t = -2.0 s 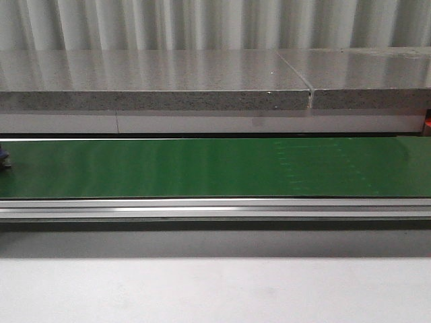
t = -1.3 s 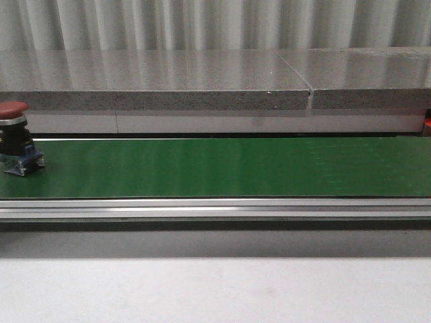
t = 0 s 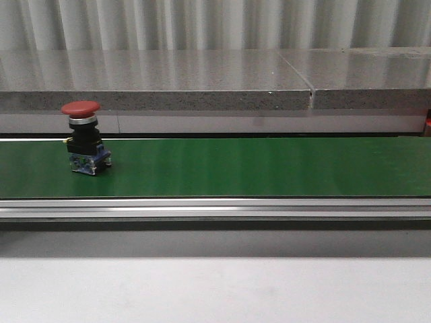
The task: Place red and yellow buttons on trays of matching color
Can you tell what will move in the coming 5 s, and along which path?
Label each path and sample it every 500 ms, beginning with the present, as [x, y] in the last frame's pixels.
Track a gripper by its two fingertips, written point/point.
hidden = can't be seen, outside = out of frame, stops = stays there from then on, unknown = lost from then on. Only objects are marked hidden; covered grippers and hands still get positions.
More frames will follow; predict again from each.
red mushroom push button: [86, 137] [113, 137] [140, 137] [168, 137] [194, 137] [219, 137] [245, 136] [271, 136] [300, 136] [329, 135] [357, 135]
yellow mushroom push button: hidden hidden hidden hidden hidden hidden [4, 154] [16, 145] [42, 143] [70, 143] [98, 142]
black robot gripper: outside outside outside outside outside outside outside outside outside [392, 124]/[430, 122] [346, 128]/[401, 124]

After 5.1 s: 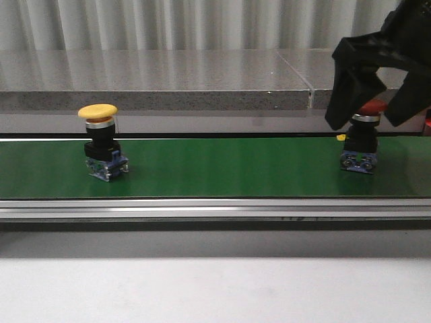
red mushroom push button: [362, 135] [407, 104] hidden hidden hidden hidden hidden hidden hidden hidden hidden
yellow mushroom push button: [103, 142] [129, 142] [156, 142] [182, 141] [211, 141] [236, 141] [262, 141] [289, 141] [318, 141] [347, 140] [378, 139]
black robot gripper: [334, 129]/[393, 124] [380, 105]/[425, 102] outside outside outside outside outside outside outside [419, 124]/[430, 123] [368, 135]/[410, 130]

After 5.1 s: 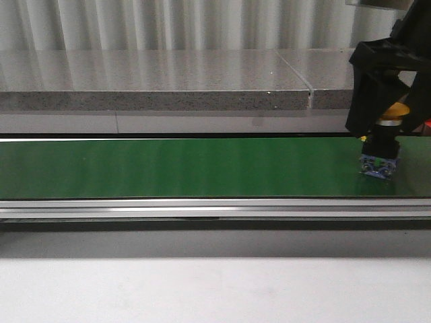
yellow mushroom push button: [384, 139] [405, 141] hidden hidden hidden hidden hidden hidden hidden hidden hidden
black robot gripper: [357, 137]/[406, 131] [374, 140]/[419, 134] outside outside outside outside outside outside outside outside outside

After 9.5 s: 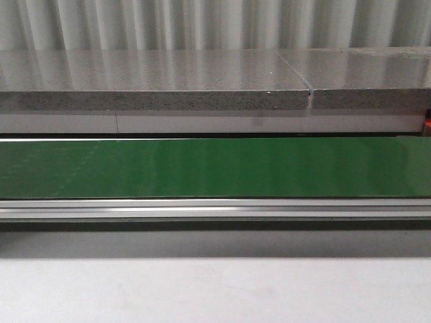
red mushroom push button: hidden hidden hidden hidden hidden hidden hidden [2, 154] [11, 140] [31, 138] [56, 138]

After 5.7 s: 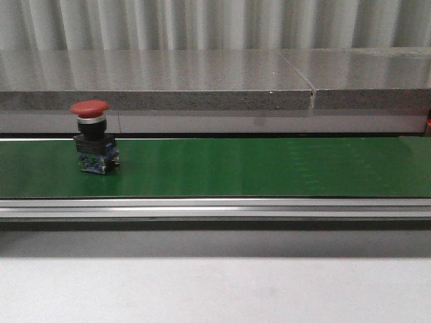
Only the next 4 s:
red mushroom push button: [94, 137] [120, 137] [145, 137] [171, 137] [196, 137] [223, 136] [252, 136] [279, 136] [305, 136]
yellow mushroom push button: hidden hidden hidden hidden hidden hidden [6, 143] [25, 140] [49, 139]

